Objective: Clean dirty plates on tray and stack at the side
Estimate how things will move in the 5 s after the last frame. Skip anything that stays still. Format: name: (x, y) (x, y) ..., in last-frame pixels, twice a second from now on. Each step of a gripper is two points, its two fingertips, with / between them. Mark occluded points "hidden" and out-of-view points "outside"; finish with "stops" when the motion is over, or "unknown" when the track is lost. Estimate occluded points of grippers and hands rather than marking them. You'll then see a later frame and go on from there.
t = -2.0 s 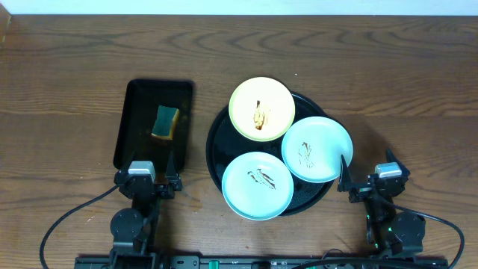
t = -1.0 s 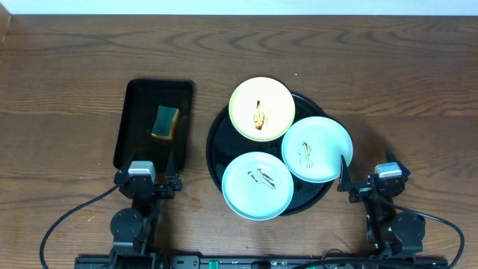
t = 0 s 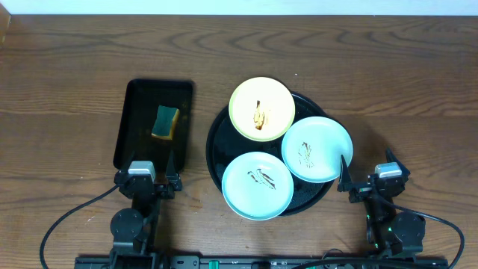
robot's left gripper: (137, 153)/(171, 153) (137, 153)/(171, 153) (137, 154)/(171, 154) (135, 145)/(169, 144) (142, 134)/(176, 133) (138, 123)/(173, 122) (138, 102)/(168, 105) (151, 119)/(174, 121) (152, 118)/(174, 120) (156, 124)/(177, 125) (157, 124)/(174, 125)
robot's right gripper: (342, 156)/(383, 150) (342, 156)/(383, 150) (343, 155)/(384, 150) (348, 153)/(387, 154) (348, 138)/(387, 142) (343, 133)/(381, 136) stops

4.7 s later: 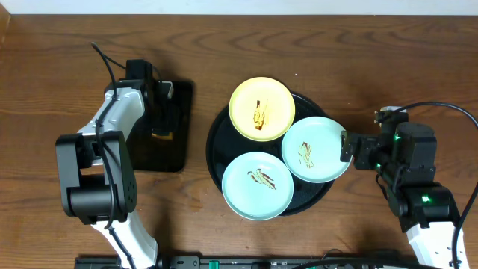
green and yellow sponge: (165, 123) (166, 123) (168, 123) (168, 123) (169, 123) (169, 123) (168, 122) (165, 117) (162, 109) (158, 101) (155, 92)
robot's left gripper: (158, 124)/(177, 125) (153, 121)/(172, 122) (160, 120)/(179, 121) (161, 121)/(177, 122) (164, 123)/(175, 123) (168, 123)/(170, 123) (167, 122)/(168, 122) (163, 118)/(164, 118) (162, 116)/(164, 116) (162, 116)/(164, 116) (153, 96)/(154, 95)
robot's right gripper: (342, 133)/(381, 136) (342, 133)/(381, 136) (342, 133)/(381, 136) (342, 133)/(381, 136) (342, 133)/(381, 136) (342, 134)/(381, 137) (348, 137)/(383, 140) (349, 144)/(365, 147) (345, 148)/(362, 150) (346, 152)/(355, 153) (350, 147)/(350, 147)

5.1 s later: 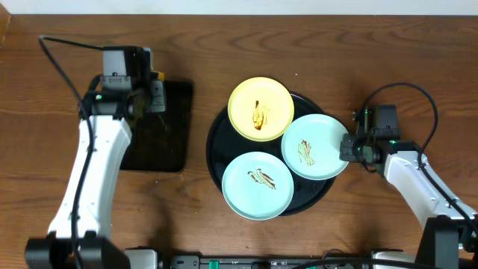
green and yellow sponge: (153, 90) (159, 90) (164, 90) (170, 109) (171, 117) (176, 124) (186, 128) (195, 123) (199, 107) (279, 120) (304, 144)
black rectangular tray: (154, 126) (154, 126) (154, 126) (154, 126) (154, 126) (154, 126) (160, 126) (169, 127) stops
robot's left gripper: (150, 92)/(151, 92) (143, 85)/(145, 85) (158, 88)/(160, 88) (168, 110)/(169, 110) (168, 121)/(169, 121) (173, 129)/(174, 129) (188, 129)/(189, 129) (197, 130)/(198, 130) (200, 106)/(201, 106) (279, 121)/(280, 122) (307, 150)/(308, 150)

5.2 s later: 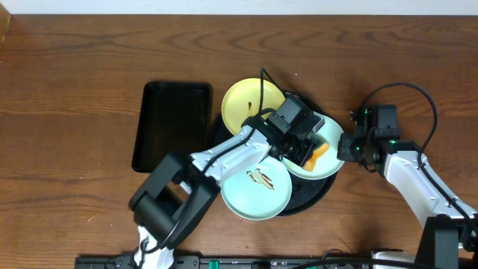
green and yellow sponge: (314, 153) (305, 149) (291, 137) (267, 129) (233, 121) (208, 116) (195, 110) stops
light blue plate: (312, 146) (310, 143) (309, 141) (308, 143) (307, 144) (308, 143) (316, 135) (320, 127) (312, 124) (341, 113) (371, 109)
robot's left gripper: (311, 155)/(312, 156) (298, 148)/(299, 149) (285, 135)/(286, 135) (275, 126)/(277, 127) (223, 121)/(224, 121) (203, 115)/(204, 115) (187, 111)/(189, 110) stops
robot's right gripper: (345, 146)/(345, 146) (343, 147)/(343, 147) (342, 148)/(342, 148) (340, 145)/(346, 146) (339, 144)/(344, 144) (339, 144)/(339, 144) (352, 130)/(352, 130) (351, 116)/(351, 116) (337, 110)/(337, 110) (351, 108)/(351, 108) (418, 117)/(418, 117)

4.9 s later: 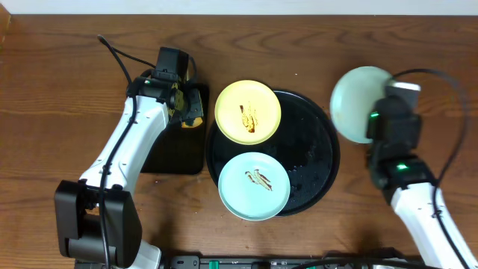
green and yellow sponge: (193, 110) (193, 110) (193, 110) (202, 107) (211, 106) (231, 107) (255, 122) (268, 134) (263, 138) (241, 126) (220, 118)
yellow plate: (248, 112) (248, 112) (248, 112) (248, 112) (248, 112) (250, 127) stops
light blue plate: (364, 105) (397, 126) (387, 133) stops
light blue plate: (254, 186) (254, 186) (254, 186) (254, 186) (254, 186) (261, 198) (267, 196) stops
robot's left gripper: (187, 111)/(189, 111) (187, 111)/(189, 111) (187, 111)/(189, 110) (193, 106)/(194, 106) (209, 106)/(210, 106) (227, 106)/(229, 106) (251, 122)/(253, 123) (265, 135)/(266, 135) (262, 140)/(263, 140) (232, 125)/(234, 125) (225, 112)/(226, 112)
robot's right gripper: (404, 110)/(404, 110) (431, 140)/(431, 140) (412, 130)/(420, 135) (332, 100)/(346, 99) (282, 112)/(295, 109) (279, 119)/(279, 119) (280, 122)/(280, 122) stops

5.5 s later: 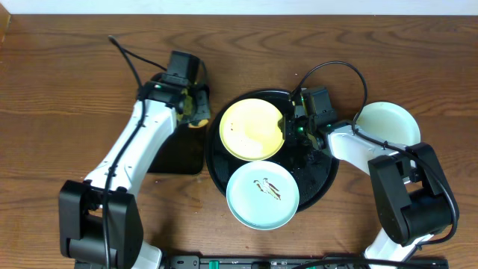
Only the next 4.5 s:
yellow plate: (252, 129) (248, 136) (268, 122) (276, 125) (284, 127) (291, 130) (292, 126) (308, 113) (315, 102) (308, 96)
light blue plate: (263, 195) (270, 200) stops
robot's right gripper: (280, 124)/(285, 123) (278, 128)/(278, 128) (302, 110)/(302, 110) (316, 117)/(316, 117) (327, 119)/(327, 119) (325, 124)/(325, 124) (325, 124)/(325, 124) (339, 109)/(339, 109) (335, 82)/(335, 82) (324, 74)/(324, 74)

